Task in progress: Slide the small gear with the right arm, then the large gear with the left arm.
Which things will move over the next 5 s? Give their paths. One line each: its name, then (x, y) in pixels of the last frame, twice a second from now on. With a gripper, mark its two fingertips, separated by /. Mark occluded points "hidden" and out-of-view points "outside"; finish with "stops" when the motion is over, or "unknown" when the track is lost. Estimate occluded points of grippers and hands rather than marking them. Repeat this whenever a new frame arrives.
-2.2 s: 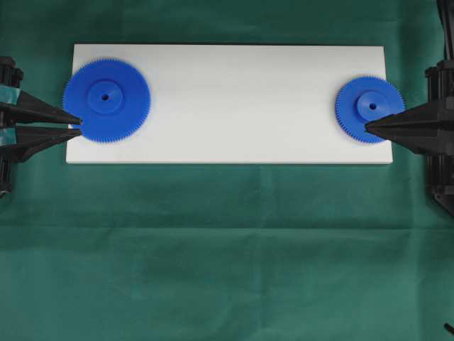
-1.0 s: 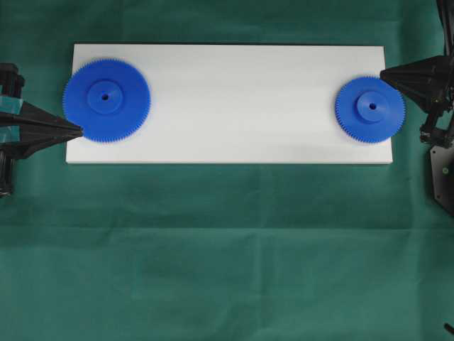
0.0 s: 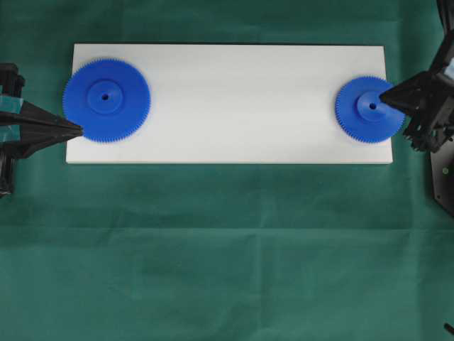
small blue gear: (370, 109) (370, 109) (370, 109) (368, 109) (354, 106) (299, 106) (194, 109) (167, 109) (165, 109) (184, 109) (234, 111)
large blue gear: (106, 100) (106, 100) (106, 100) (106, 100) (106, 100) (106, 100) (106, 100) (90, 99) stops
robot's left gripper: (84, 129)/(84, 129) (84, 130)/(84, 130) (85, 131)/(85, 131) (85, 132)/(85, 132) (84, 132)/(84, 132) (85, 134)/(85, 134) (67, 133)/(67, 133) (62, 135)/(62, 135) stops
robot's right gripper: (379, 111)/(391, 93) (372, 121)/(384, 105) (370, 118)/(383, 103) (371, 120)/(383, 104) (359, 116)/(372, 101) (296, 124)/(306, 107) (194, 125)/(202, 105) (167, 124)/(174, 104) (168, 124)/(175, 104) (178, 126)/(185, 106) (240, 122)/(250, 106)

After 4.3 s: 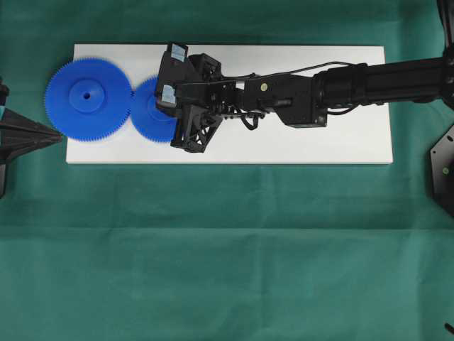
small blue gear: (165, 109) (215, 110) (265, 112) (315, 114) (343, 112) (352, 108) (364, 110) (374, 111) stops
robot's left gripper: (63, 135)/(63, 135) (64, 137)/(64, 137) (65, 136)/(65, 136) (65, 136)/(65, 137) (65, 136)/(65, 136) (65, 136)/(65, 136) (65, 136)/(65, 136) (65, 136)/(65, 137) (65, 136)/(65, 136) (66, 131)/(66, 131) (68, 96)/(68, 96)
robot's right gripper: (169, 124)/(176, 104) (208, 126)/(216, 107) (292, 121)/(306, 110) (332, 127)/(348, 118) (360, 125)/(378, 116) (366, 121)/(385, 111) (382, 117)/(401, 108) (357, 105)/(374, 93) (339, 90)/(355, 75) (322, 95)/(334, 77) (313, 102)/(322, 82)

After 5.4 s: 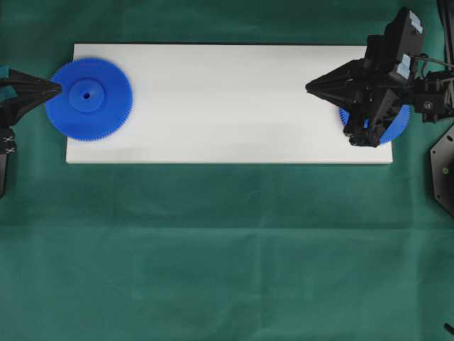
large blue gear: (89, 99) (89, 99) (89, 99) (89, 99) (93, 96) (112, 92) (150, 92) (217, 97) (284, 102) (300, 103) (304, 104)
robot's left gripper: (65, 86)/(65, 86) (66, 85)/(66, 85) (76, 87)/(76, 87) (87, 88)/(87, 88) (99, 91)/(99, 91) (105, 89)/(105, 89) (156, 92)/(156, 92) (241, 100)/(241, 100) (302, 99)/(302, 99) (316, 99)/(316, 99) (315, 99)/(315, 99)
robot's right gripper: (311, 104)/(319, 84) (309, 108)/(316, 86) (307, 110)/(313, 89) (307, 111)/(313, 89) (309, 113)/(315, 91) (308, 116)/(314, 94) (303, 116)/(307, 92) (326, 113)/(331, 88) (357, 117)/(361, 91) stops

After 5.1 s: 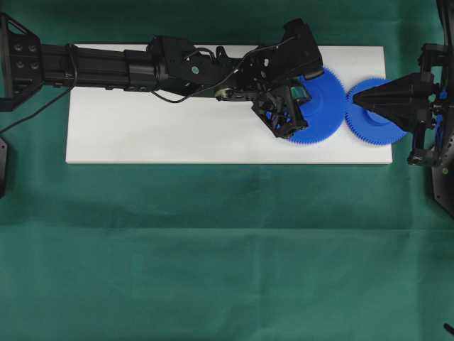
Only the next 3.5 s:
large blue gear: (305, 104) (262, 102) (179, 93) (138, 97) (91, 111) (87, 112) stops
robot's left gripper: (315, 100)/(315, 100) (264, 100)/(264, 100) (180, 93)/(180, 93) (138, 97)/(138, 97) (88, 108)/(88, 108) (73, 105)/(73, 105) (71, 96)/(71, 96) (79, 99)/(79, 99)
robot's right gripper: (358, 118)/(361, 93) (358, 120)/(361, 95) (358, 121)/(362, 97) (358, 123)/(362, 99) (359, 125)/(362, 101) stops

